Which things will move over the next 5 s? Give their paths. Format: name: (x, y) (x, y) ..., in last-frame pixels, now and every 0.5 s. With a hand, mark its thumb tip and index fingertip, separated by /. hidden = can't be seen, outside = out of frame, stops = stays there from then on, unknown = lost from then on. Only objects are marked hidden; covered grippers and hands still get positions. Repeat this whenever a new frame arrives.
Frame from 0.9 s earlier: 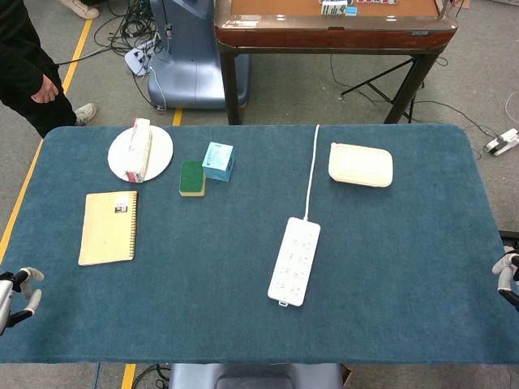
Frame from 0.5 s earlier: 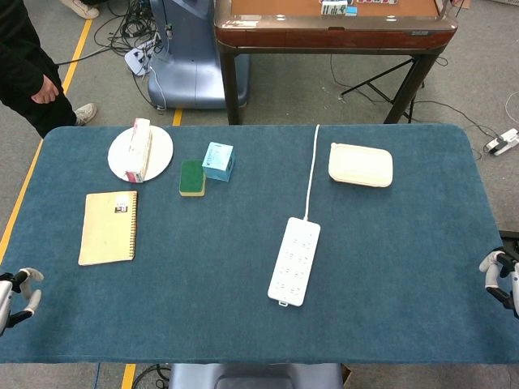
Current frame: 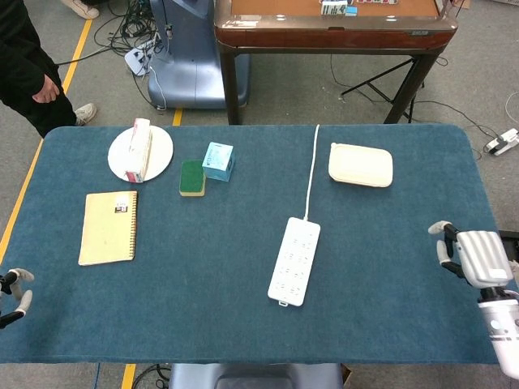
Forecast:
left robot hand: (30, 292)/(33, 279) (36, 287)/(40, 275) (35, 285)/(38, 273) (29, 284)/(32, 272) (27, 284)/(30, 271) (27, 284)/(30, 271) (28, 284)/(31, 271) (28, 284)/(31, 272) (32, 284)/(35, 272) (39, 284)/(42, 271) (47, 285)/(52, 271)
right robot hand: (440, 241)/(430, 232) (374, 220)/(362, 215) (328, 223)/(321, 220) (312, 229)/(307, 227) (306, 231)/(301, 230) (307, 233)/(302, 233) (307, 232)/(303, 233) (309, 232)/(303, 231) (326, 229)/(318, 223) (388, 238)/(379, 228) (446, 254)/(437, 241)

